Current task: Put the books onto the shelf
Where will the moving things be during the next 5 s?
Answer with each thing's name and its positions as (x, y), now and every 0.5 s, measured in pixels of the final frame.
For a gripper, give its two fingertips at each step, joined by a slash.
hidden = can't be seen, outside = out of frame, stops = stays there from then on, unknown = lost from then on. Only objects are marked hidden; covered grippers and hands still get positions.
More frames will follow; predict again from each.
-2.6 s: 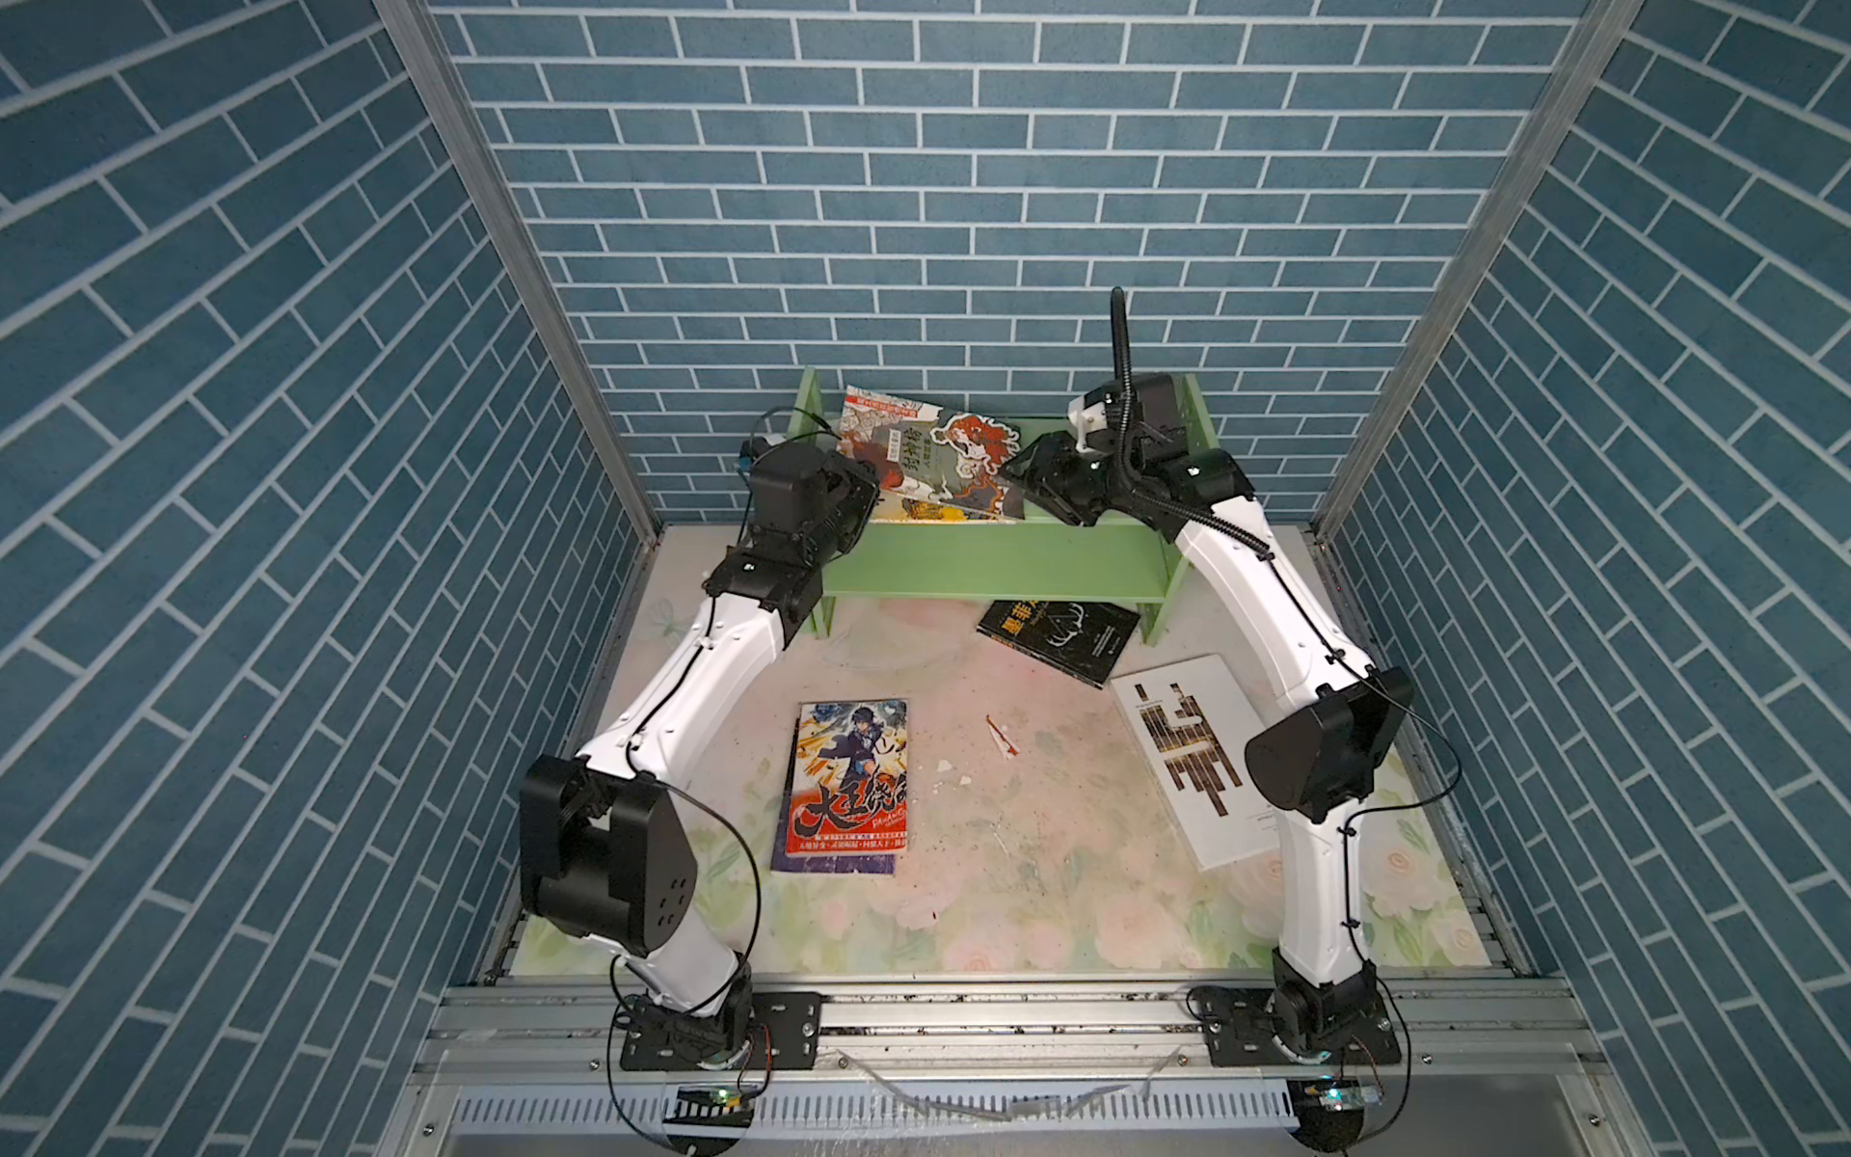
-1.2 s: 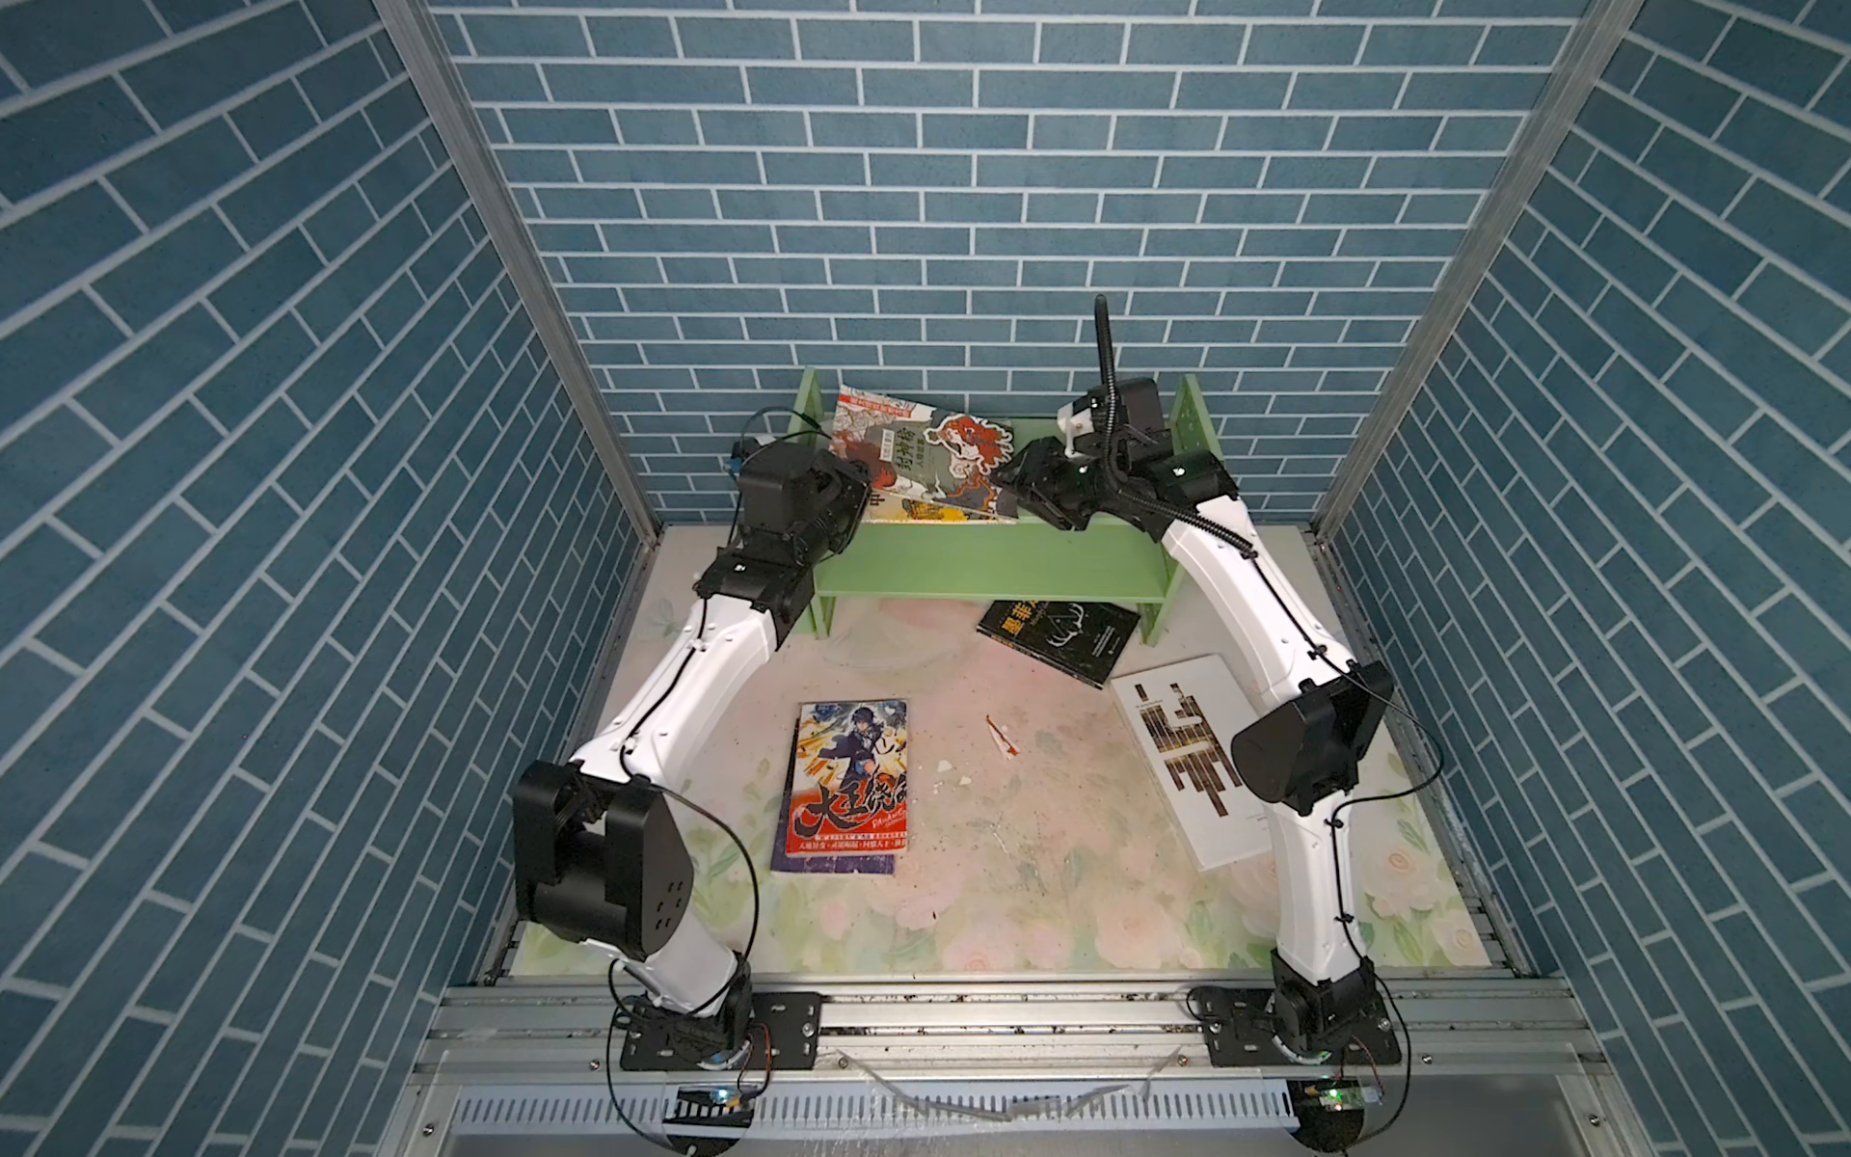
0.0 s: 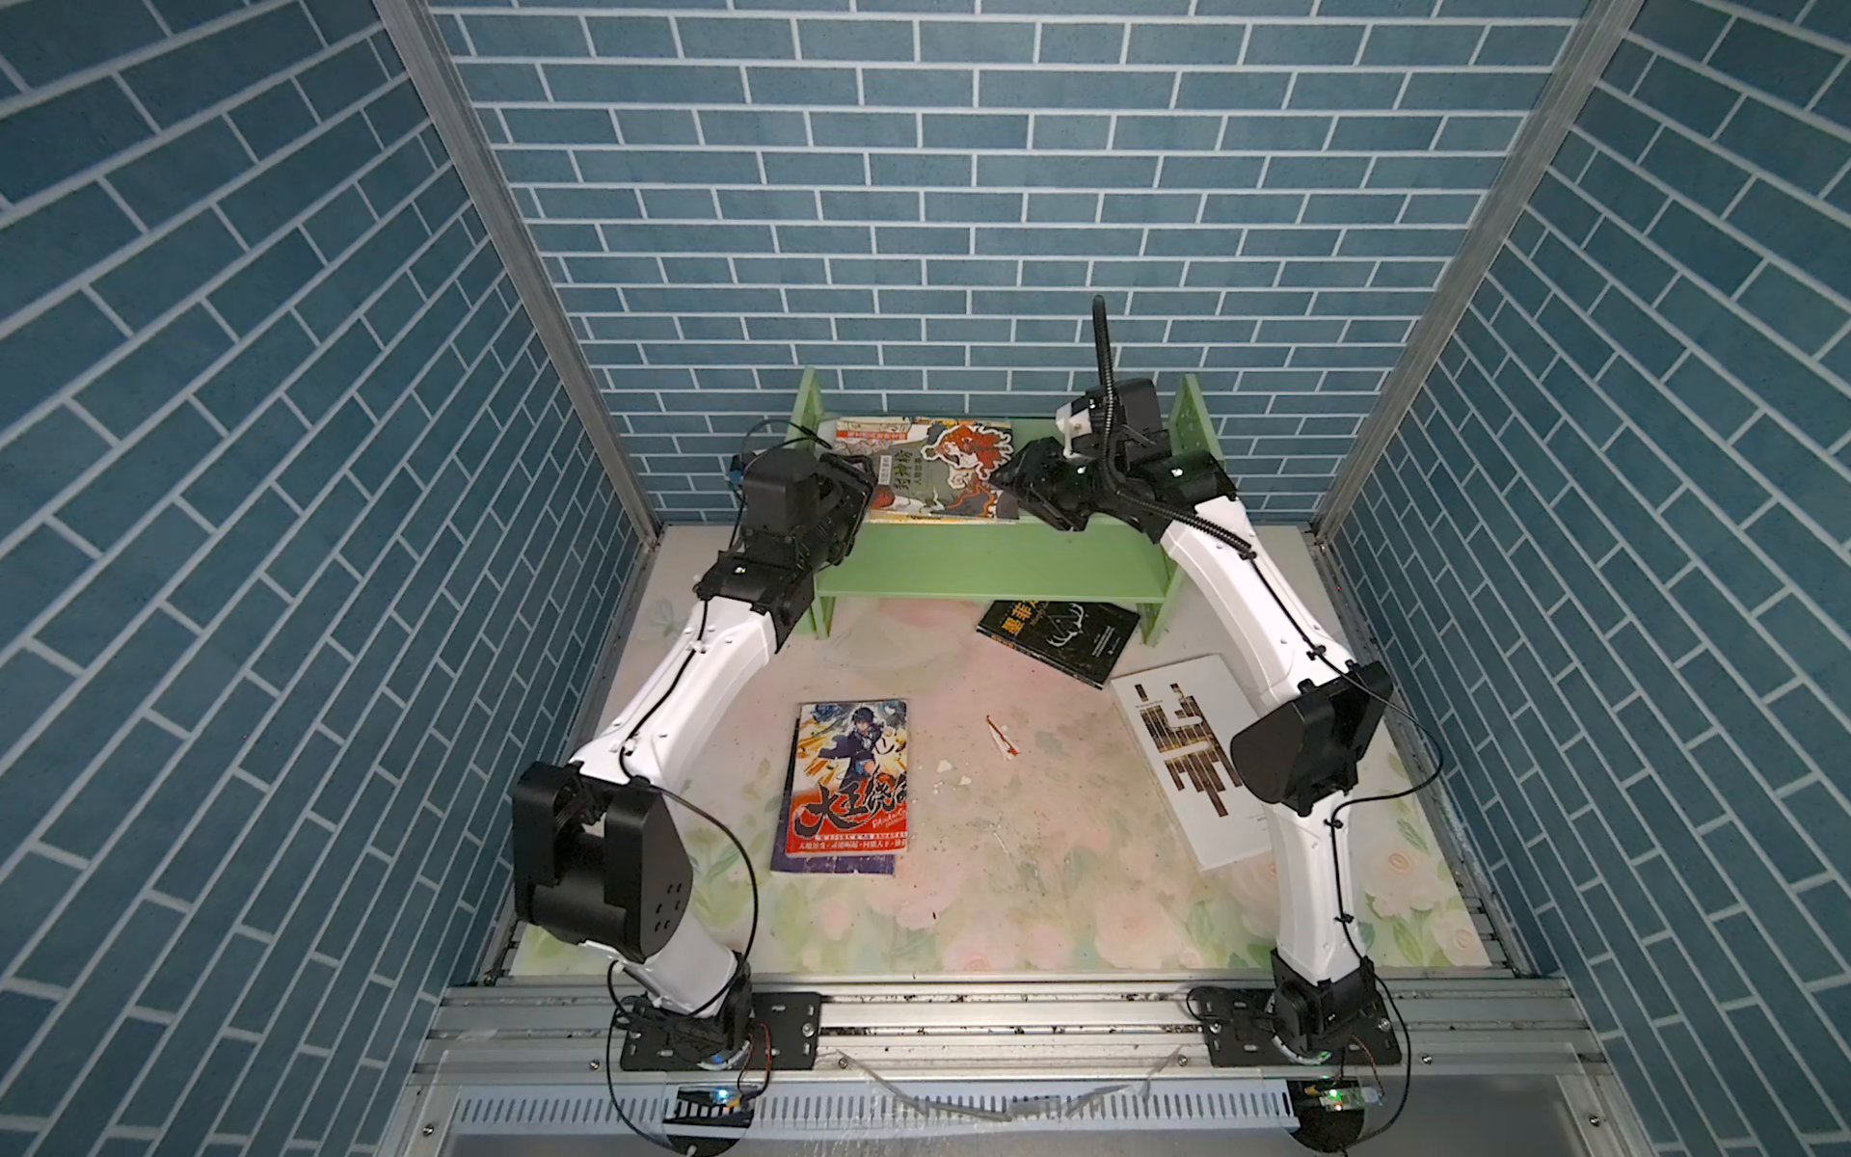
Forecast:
robot's left gripper: (850, 501)/(866, 459) (834, 498)/(860, 430) (810, 529)/(842, 459) (818, 529)/(853, 461) (830, 525)/(861, 455) (836, 526)/(866, 455) (843, 526)/(871, 455) (848, 515)/(876, 445) (845, 512)/(882, 443) (855, 554)/(914, 505) (858, 549)/(919, 507)

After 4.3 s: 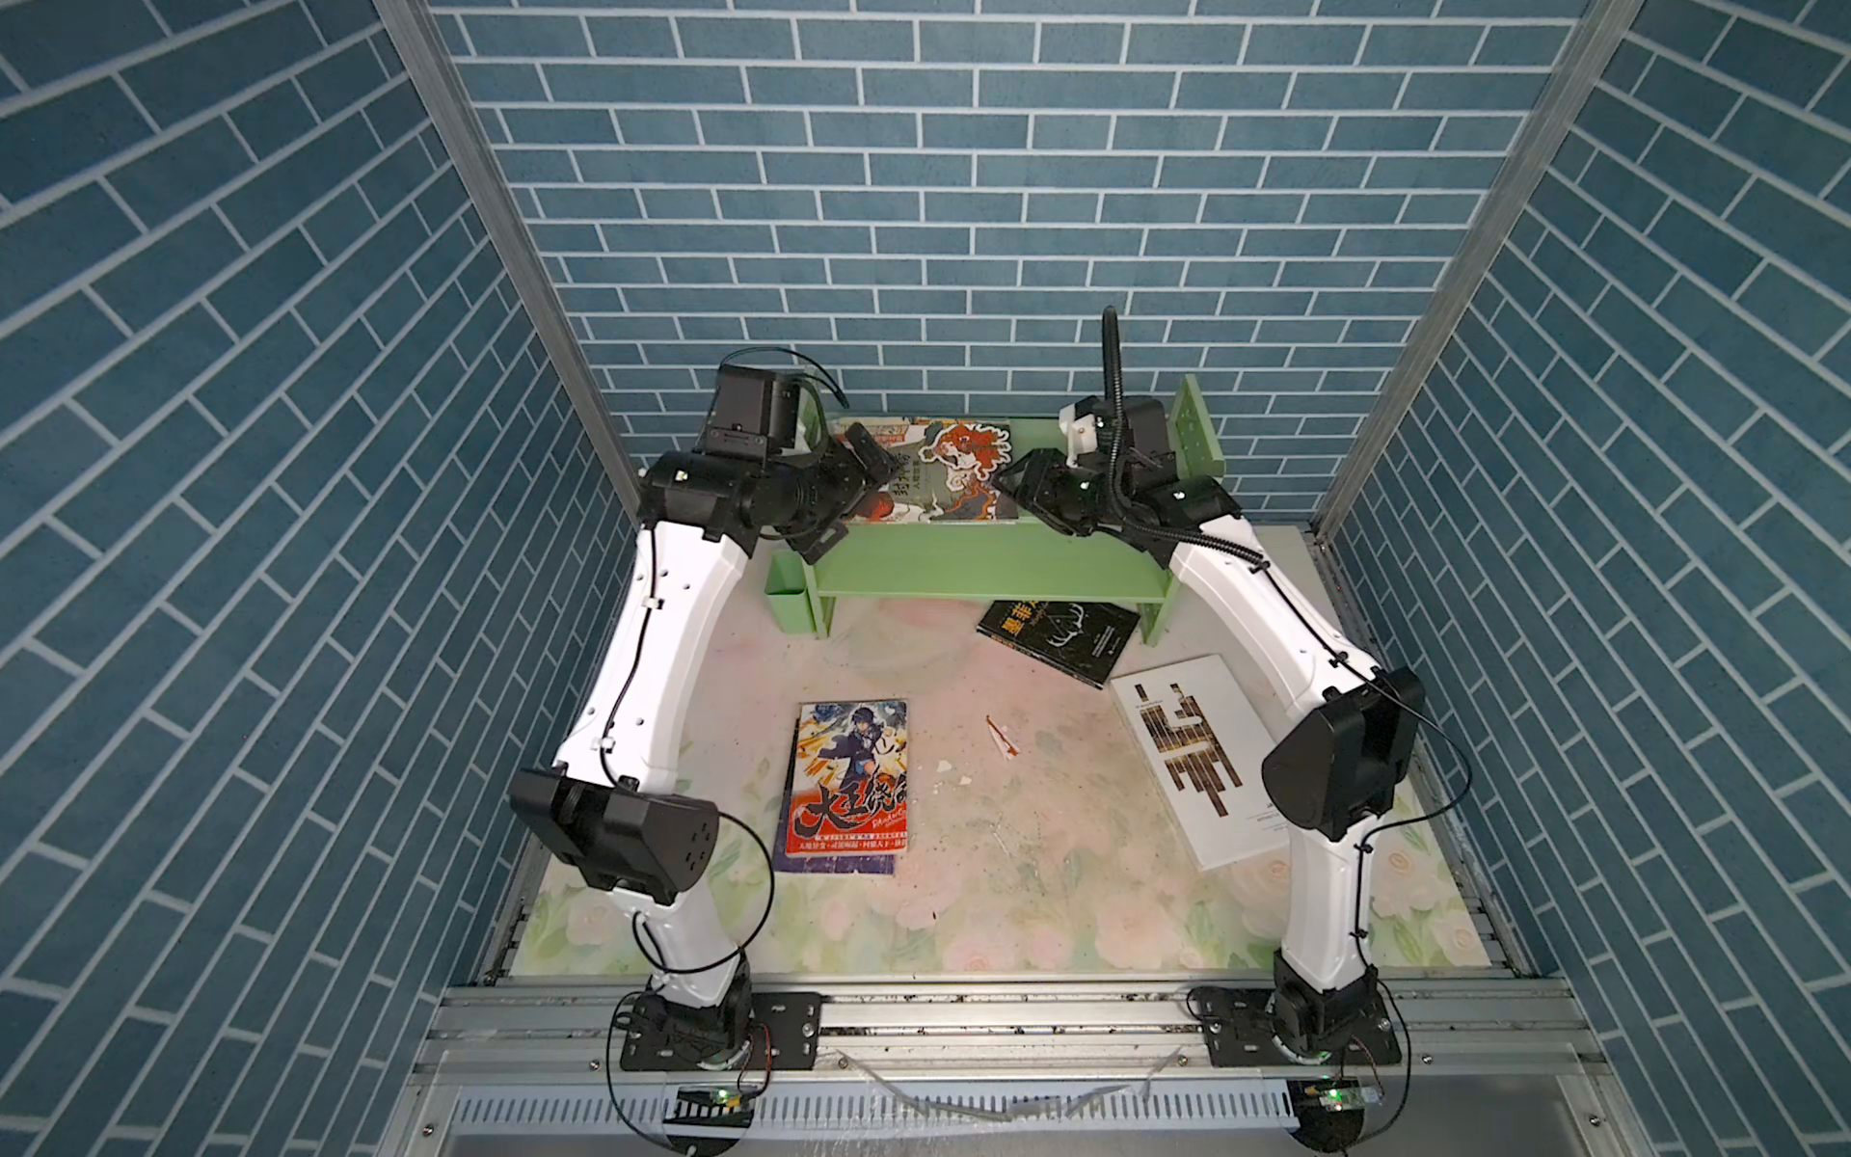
robot's left gripper: (847, 526)/(900, 467) (859, 555)/(920, 512) (862, 540)/(921, 497) (861, 529)/(919, 487) (860, 534)/(918, 493) (835, 565)/(897, 526) (771, 760)/(839, 722) (801, 764)/(867, 732) (878, 717)/(927, 675) (904, 703)/(952, 660) (890, 710)/(942, 667)
robot's right gripper: (994, 480)/(1019, 496) (994, 474)/(1019, 490) (997, 472)/(1022, 489) (997, 472)/(1022, 489) (995, 464)/(1019, 480) (1014, 461)/(1041, 476) (1071, 575)/(1101, 590) (1059, 662)/(1098, 681) (1074, 635)/(1102, 659) (1099, 631)/(1126, 654) (1102, 638)/(1121, 653)

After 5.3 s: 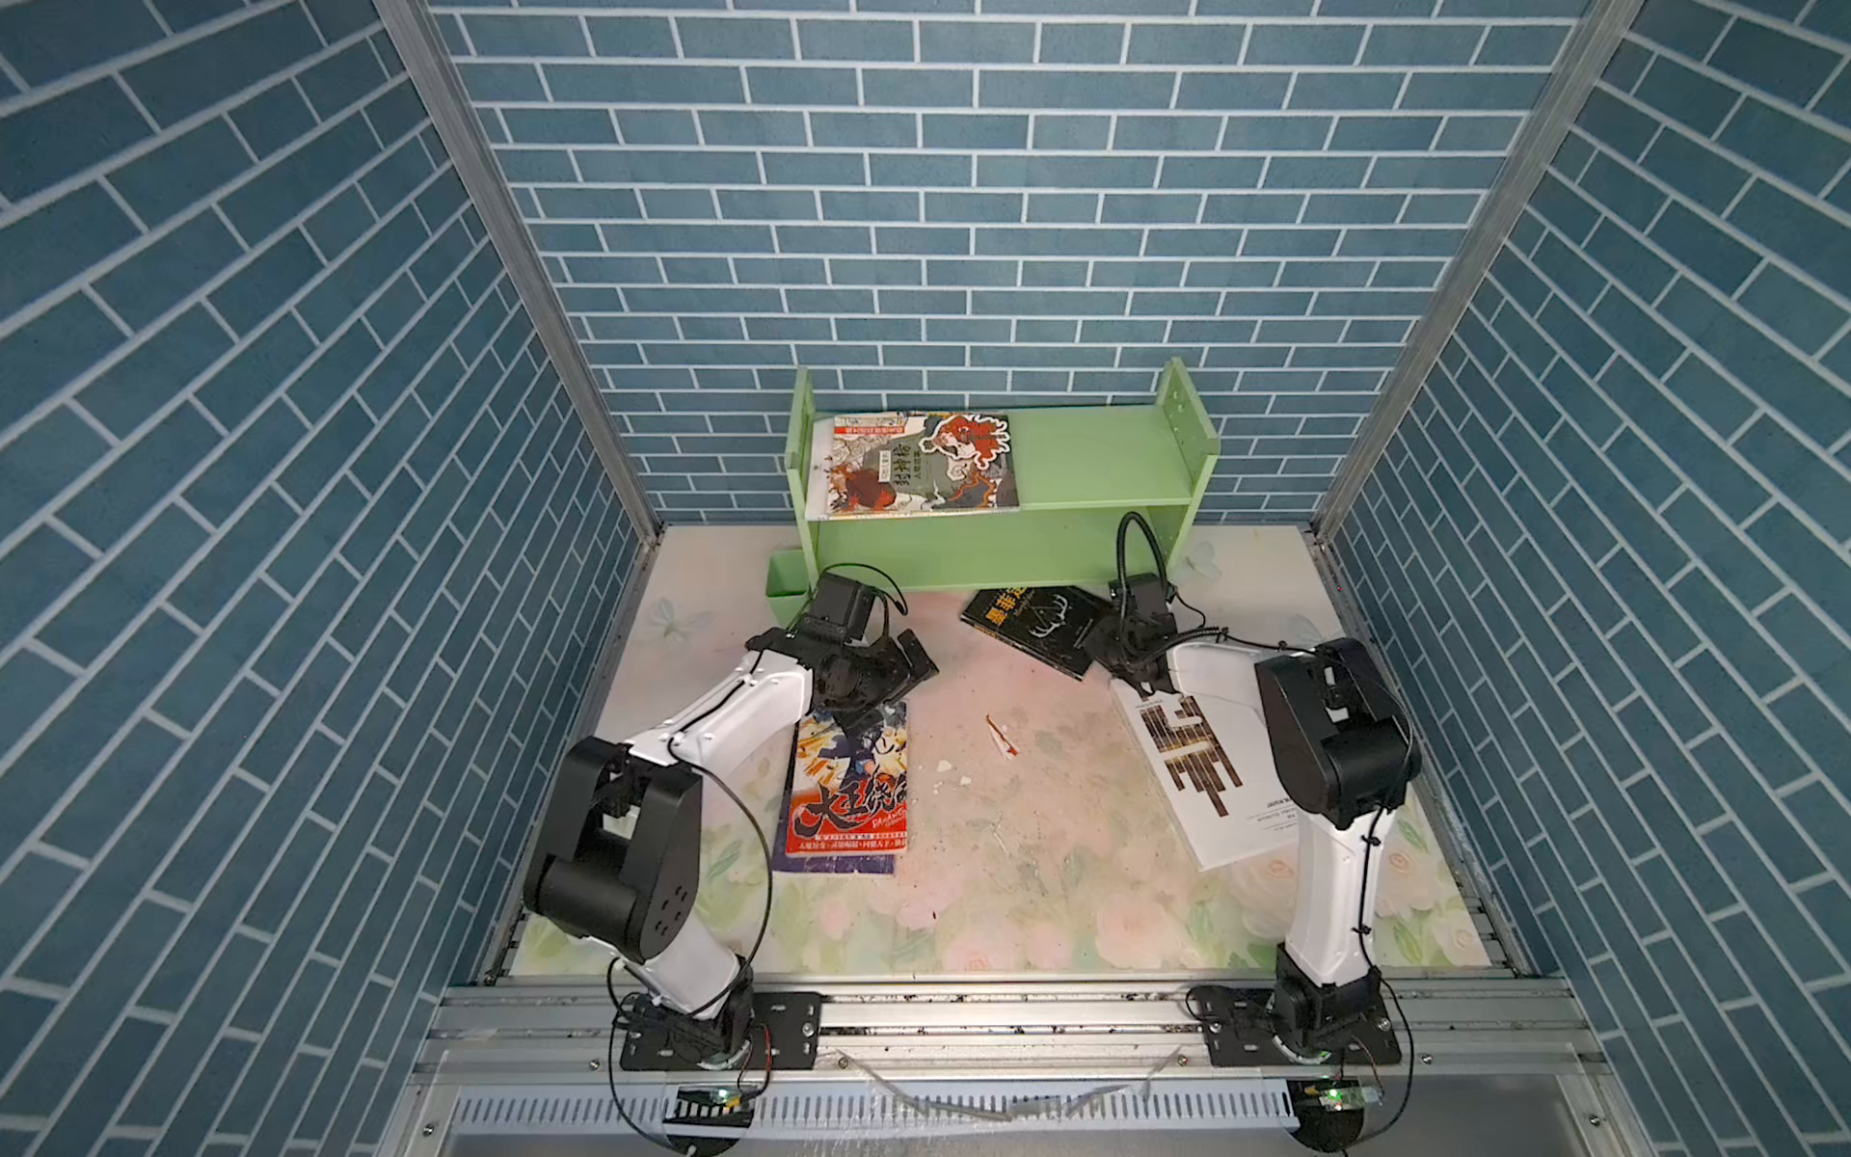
black book with antlers: (1038, 625) (1012, 619) (1007, 615) (1005, 613) (1008, 613) (1009, 612) (1008, 611) (1003, 614) (991, 623) (973, 674) (963, 706)
robot's left gripper: (884, 715)/(937, 671) (880, 725)/(934, 681) (927, 706)/(969, 659) (958, 690)/(991, 640) (953, 691)/(992, 643) (988, 676)/(1025, 628) (967, 670)/(1018, 633) (968, 668)/(1026, 645) (974, 672)/(1027, 655) (954, 734)/(1006, 713) (921, 714)/(986, 693)
robot's right gripper: (1090, 639)/(1101, 648) (1035, 669)/(1035, 669) (1080, 618)/(1098, 634) (1061, 614)/(1083, 632) (1069, 599)/(1090, 614) (1051, 596)/(1068, 611) (1037, 602)/(1051, 617) (1035, 604)/(1048, 619) (1032, 614)/(1041, 624) (1022, 674)/(1031, 682) (1070, 690)/(1099, 706)

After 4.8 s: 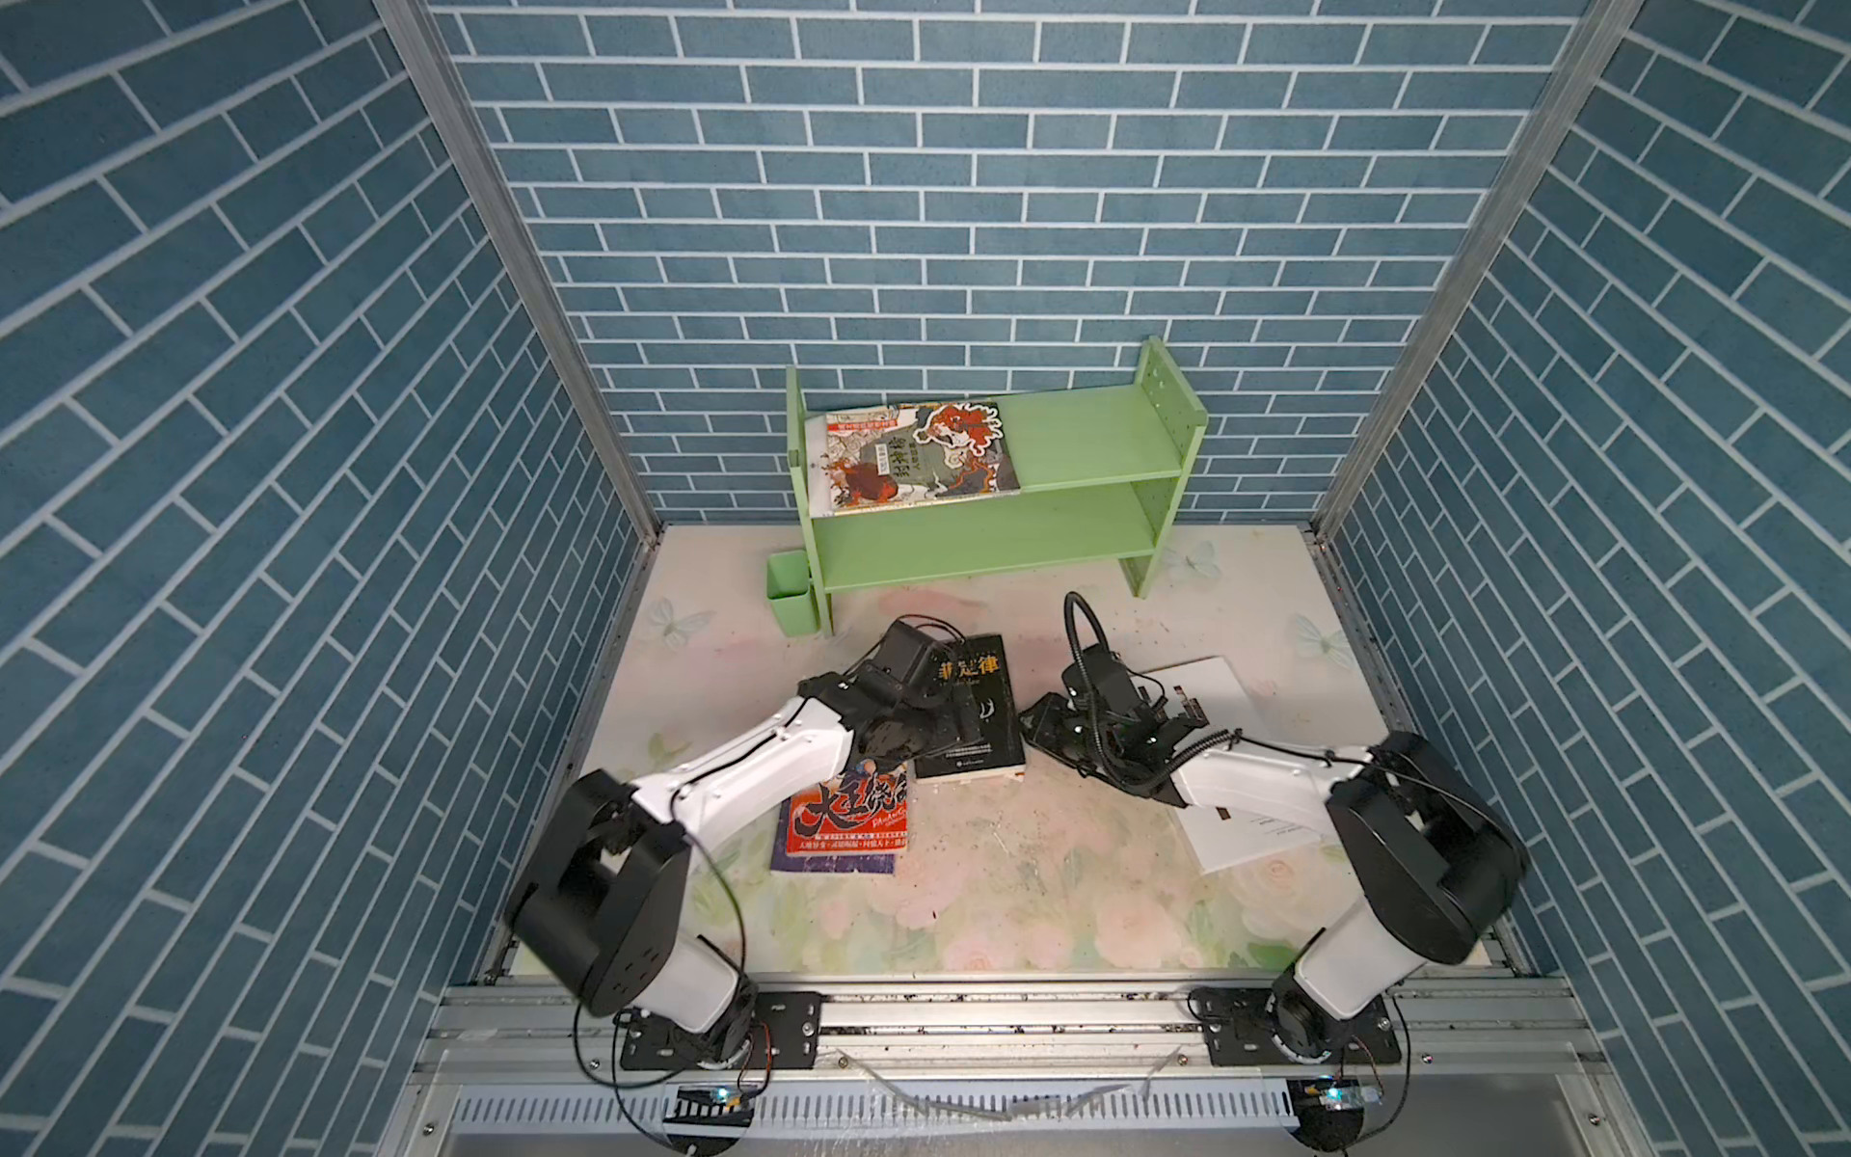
white book with brown stripes: (1215, 758) (1215, 758) (1215, 758) (1208, 759) (1211, 751) (1215, 725) (1212, 700) (1214, 689) (1217, 679) (1213, 675) (1205, 669)
robot's left gripper: (916, 747)/(980, 725) (977, 723)/(1036, 703) (1124, 761)/(1182, 729) (1145, 787)/(1206, 749) (1155, 784)/(1211, 744) (1165, 741)/(1217, 707) (1195, 709)/(1243, 670) (1231, 666)/(1256, 619) (1232, 662)/(1243, 609) (1223, 639)/(1217, 587) (1167, 688)/(1170, 635)
robot's right gripper: (1022, 717)/(1039, 727) (1178, 668)/(1218, 696) (1245, 712)/(1289, 755) (1252, 721)/(1290, 766) (1245, 737)/(1280, 781) (1245, 718)/(1277, 759) (1234, 698)/(1254, 739) (1240, 691)/(1256, 734) (1226, 694)/(1239, 737) (1219, 694)/(1230, 736) (1215, 681)/(1227, 723)

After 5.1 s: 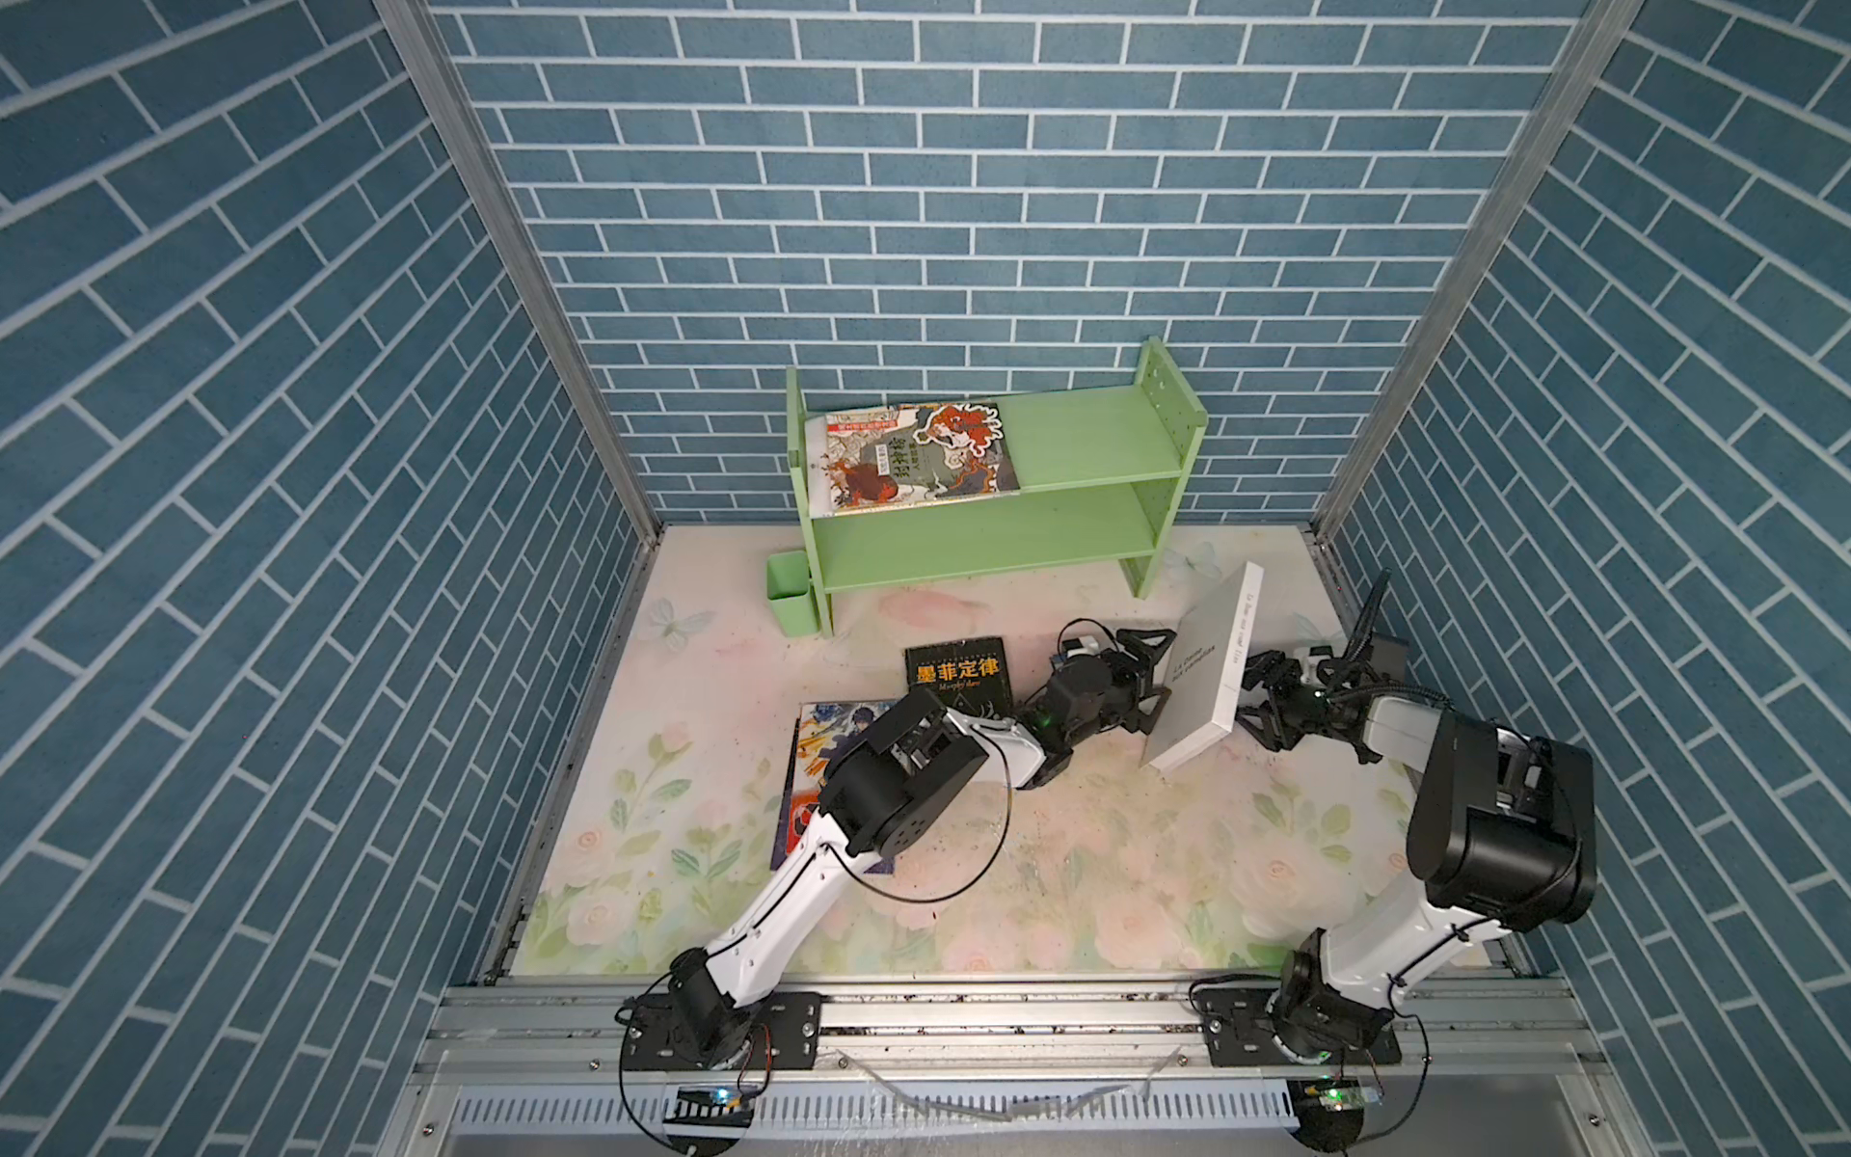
white book with brown stripes: (1203, 668) (1178, 664) (1154, 675) (1143, 690) (1151, 690) (1161, 686) (1171, 637) (1150, 538) (1029, 438) (956, 373) (963, 378)
robot's left gripper: (1168, 688)/(1175, 634) (1177, 679)/(1217, 637) (1146, 697)/(1190, 668) (1122, 724)/(1149, 710) (1135, 715)/(1150, 707) (1152, 722)/(1168, 715) (1155, 685)/(1173, 681) (1141, 583)/(1162, 579) (1009, 460)/(1026, 450) (976, 436)/(989, 422) (997, 448)/(1007, 434)
robot's right gripper: (1217, 669)/(1230, 710) (1186, 655)/(1203, 694) (1164, 668)/(1186, 704) (1169, 667)/(1190, 703) (1177, 658)/(1198, 694) (1196, 654)/(1219, 692) (1224, 620)/(1245, 665) (1262, 567)/(1266, 616) (1147, 521)/(1143, 569) (1070, 451)/(1053, 488) (1040, 430)/(1028, 458)

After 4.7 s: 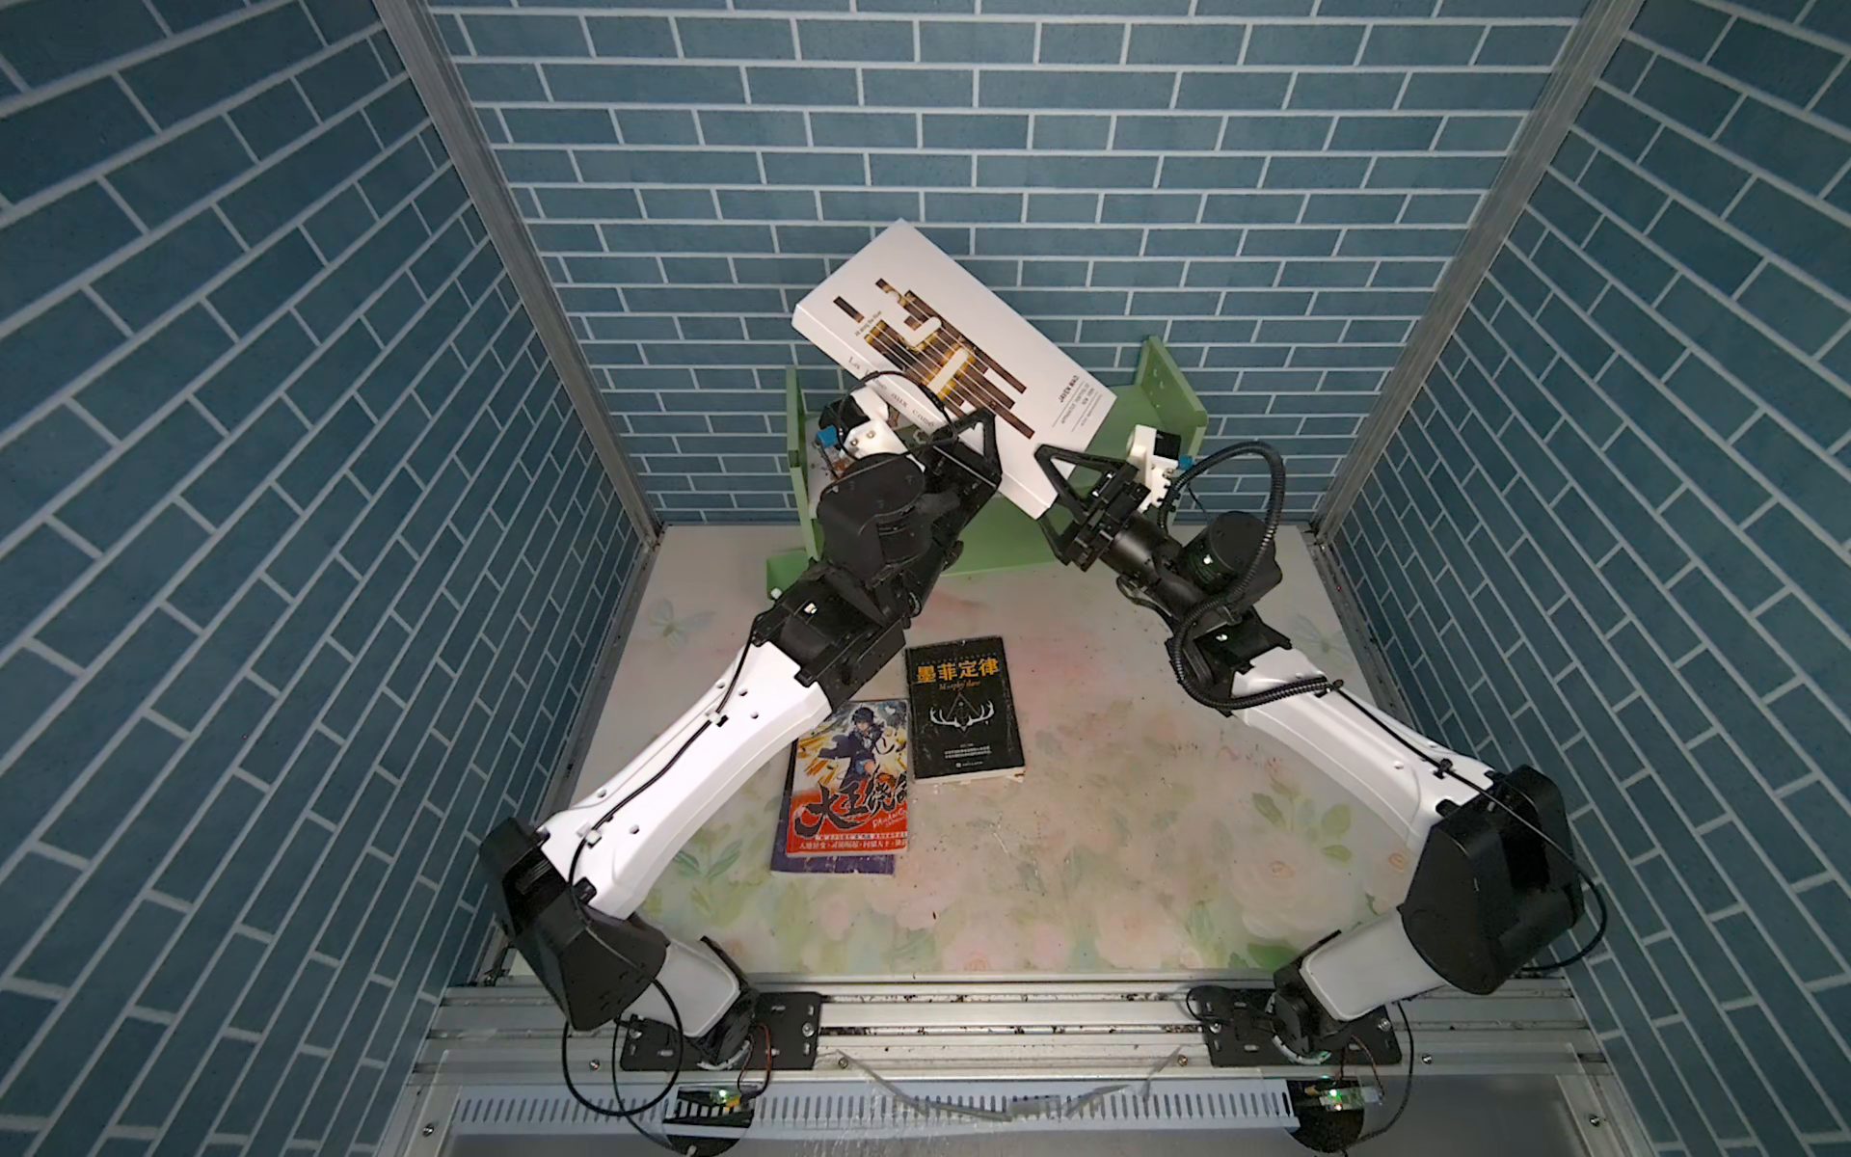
white book with brown stripes: (954, 367) (969, 384) (977, 399) (983, 414) (989, 428) (950, 414) (911, 399) (925, 417) (923, 405) (911, 411) (918, 427)
robot's left gripper: (979, 429)/(990, 414) (990, 449)/(1001, 432) (929, 465)/(956, 409) (926, 443)/(935, 402) (909, 439)/(912, 423) (838, 424)/(841, 409) (846, 421)/(851, 406) (868, 435)/(874, 420) (866, 425)/(871, 410) (855, 432)/(860, 417) (851, 448)/(859, 420)
robot's right gripper: (1045, 449)/(1030, 484) (1032, 432)/(1025, 448) (1053, 441)/(1049, 454) (1078, 432)/(1073, 445) (1079, 426)/(1068, 462) (1077, 458)/(1082, 509) (1065, 379)/(1087, 420) (1037, 401)/(1058, 440) (1016, 406)/(1035, 444) (1000, 414)/(1020, 451) (1003, 424)/(1027, 462)

